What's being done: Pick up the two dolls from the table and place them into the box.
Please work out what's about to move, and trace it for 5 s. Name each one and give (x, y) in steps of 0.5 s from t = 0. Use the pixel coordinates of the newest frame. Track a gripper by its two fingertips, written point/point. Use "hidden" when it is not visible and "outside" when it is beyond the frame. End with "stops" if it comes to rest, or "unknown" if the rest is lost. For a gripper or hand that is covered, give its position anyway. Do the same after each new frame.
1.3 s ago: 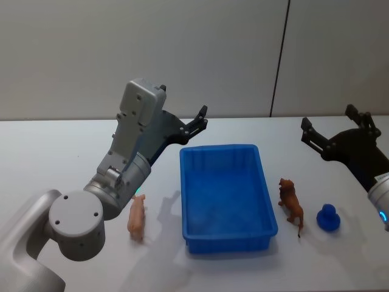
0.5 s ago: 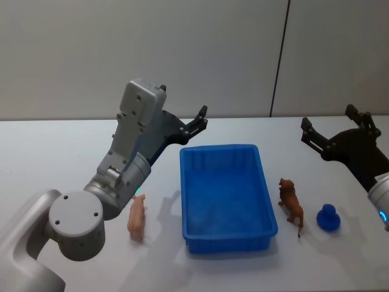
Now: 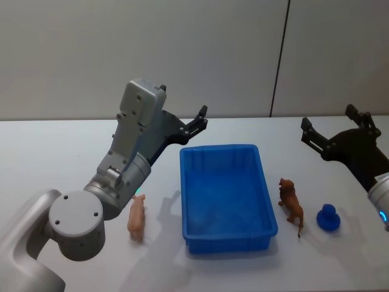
blue toy duck: (328, 218) (328, 218) (328, 218) (328, 218) (328, 218) (328, 218) (328, 218) (328, 218) (326, 215) (324, 198) (304, 176)
robot's right gripper: (307, 123)/(348, 110) (307, 123)/(348, 110) (306, 126)/(347, 115) (313, 140)/(352, 131) (322, 163)/(360, 156) (323, 189)/(359, 181) (320, 207)/(355, 200) (319, 211)/(346, 205) (318, 207)/(329, 204) (319, 192)/(326, 190) (306, 161)/(311, 159)

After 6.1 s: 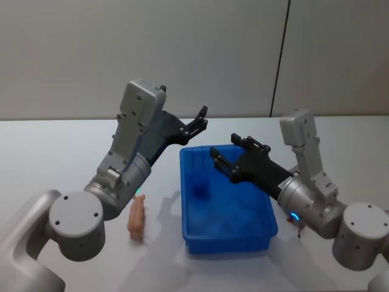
blue toy duck: (201, 187) (201, 191) (200, 195) (198, 197) (198, 197) (198, 197) (198, 197) (198, 197) (198, 197) (198, 197) (199, 203)
brown toy lion: (291, 203) (291, 203) (291, 203) (291, 203) (291, 203) (291, 203) (291, 203) (291, 199) (288, 186) (271, 162) (244, 170)
robot's right gripper: (215, 151)/(233, 139) (227, 156)/(259, 139) (264, 171)/(298, 157) (286, 189)/(320, 176) (292, 202)/(325, 190) (286, 210)/(318, 198) (279, 214)/(308, 202) (285, 213)/(302, 207) (288, 199)/(298, 196) (273, 172)/(283, 167) (238, 159)/(247, 153)

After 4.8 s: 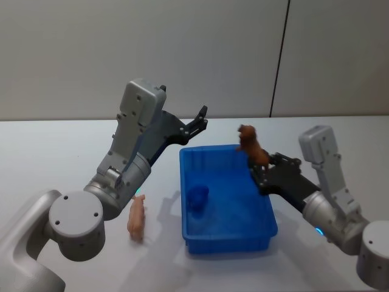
blue toy duck: (198, 197) (201, 212) (202, 223) stops
brown toy lion: (253, 149) (231, 203) (244, 215) stops
robot's left gripper: (162, 89)/(201, 108) (162, 89)/(201, 108) (162, 89)/(201, 108) (162, 89)/(201, 108) (162, 89)/(201, 109) (146, 100)/(186, 117) (130, 128)/(169, 140) (120, 162)/(158, 171) (119, 186)/(156, 194) (120, 199)/(156, 207) (121, 208)/(156, 216)
robot's right gripper: (253, 161)/(262, 155) (219, 166)/(235, 154) (216, 175)/(244, 155) (244, 162)/(278, 145) (275, 154)/(311, 141) (285, 152)/(322, 140) (288, 152)/(326, 140) stops

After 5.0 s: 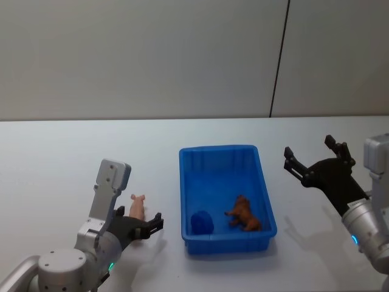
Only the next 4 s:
pink toy pig: (137, 218) (137, 218) (137, 213) (131, 193) (143, 160) (173, 136) (187, 151) (197, 175) (204, 195)
robot's left gripper: (121, 208)/(156, 216) (123, 216)/(151, 222) (127, 216)/(140, 219) (121, 195)/(135, 200) (131, 163)/(145, 168) (159, 138)/(173, 146) (199, 131)/(211, 140) (216, 132)/(239, 151) (201, 125)/(231, 149)

